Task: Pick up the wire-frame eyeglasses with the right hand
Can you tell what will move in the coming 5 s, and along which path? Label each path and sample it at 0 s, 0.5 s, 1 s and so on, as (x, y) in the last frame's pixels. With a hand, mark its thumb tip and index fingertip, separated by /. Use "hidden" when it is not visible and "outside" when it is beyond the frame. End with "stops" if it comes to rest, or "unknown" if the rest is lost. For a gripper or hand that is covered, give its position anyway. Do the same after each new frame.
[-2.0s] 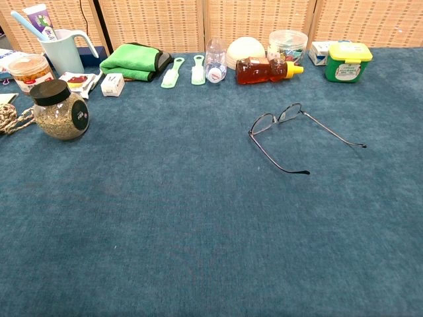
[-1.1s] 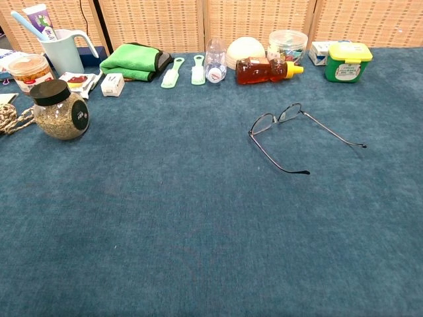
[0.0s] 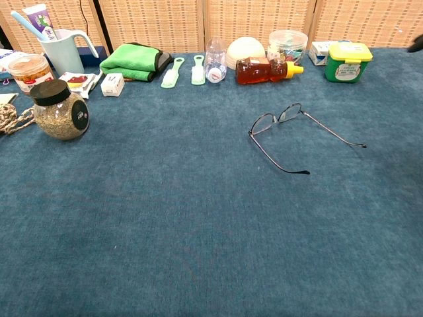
wire-frame eyeglasses: (299, 132) (299, 132) (299, 132) (299, 132) (302, 133) (313, 137) (323, 141) (325, 141) (325, 142) (330, 147) (332, 151)
right robot hand: (422, 81)/(408, 51) (389, 81)/(352, 59) (330, 86)/(300, 77) (305, 99)/(279, 94) (304, 110)/(282, 108) (328, 117)/(307, 118) (367, 124)/(345, 125) (376, 116)/(351, 116) (363, 122)/(339, 122) (381, 134)/(355, 133) (397, 135)/(368, 124)

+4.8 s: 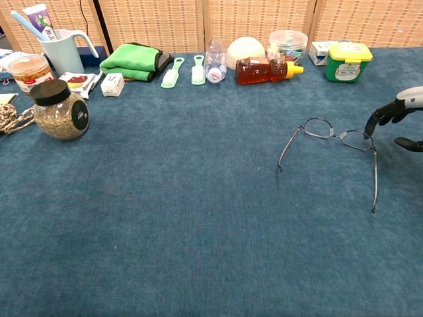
wire-frame eyeglasses: (332, 151) (332, 151) (332, 151) (332, 151) (332, 150) (331, 150) (331, 149) (326, 151) (324, 152) (321, 153) (319, 153)
right robot hand: (395, 141)/(366, 138) (401, 126)/(371, 102) (407, 158)/(373, 122) (388, 164)/(355, 131) (377, 168)/(344, 136) (374, 169)/(341, 137) (374, 171)/(343, 139) (371, 172)/(341, 143) (364, 170)/(344, 146) (358, 164)/(349, 141) (352, 157)/(353, 136)

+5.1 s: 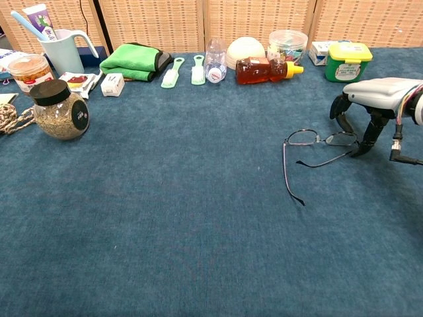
wire-frame eyeglasses: (318, 153) (317, 150) (317, 149) (318, 148) (321, 145) (322, 144) (322, 144) (322, 144) (323, 143) (329, 139) (339, 133)
right robot hand: (351, 156)/(352, 135) (347, 154)/(335, 135) (348, 149)/(329, 125) (344, 135)/(325, 110) (336, 121)/(318, 97) (330, 124)/(306, 93) (322, 141)/(291, 99) (306, 159)/(274, 106) (300, 165)/(272, 112) (312, 164)/(283, 115) (331, 161)/(305, 122)

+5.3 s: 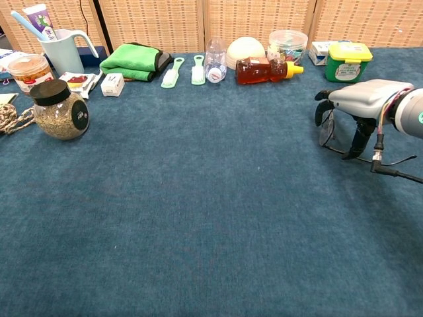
wire-frame eyeglasses: (345, 129) (348, 128) (350, 127) (348, 125) (348, 125) (348, 125) (352, 126) (365, 127) (380, 125) stops
right robot hand: (342, 158)/(318, 125) (344, 157)/(324, 129) (345, 156)/(329, 132) (342, 154)/(330, 134) (337, 153)/(318, 127) (345, 151)/(322, 123) (365, 160)/(342, 133) (385, 160)/(364, 135) (400, 158)/(380, 133) (411, 139)/(387, 108) outside

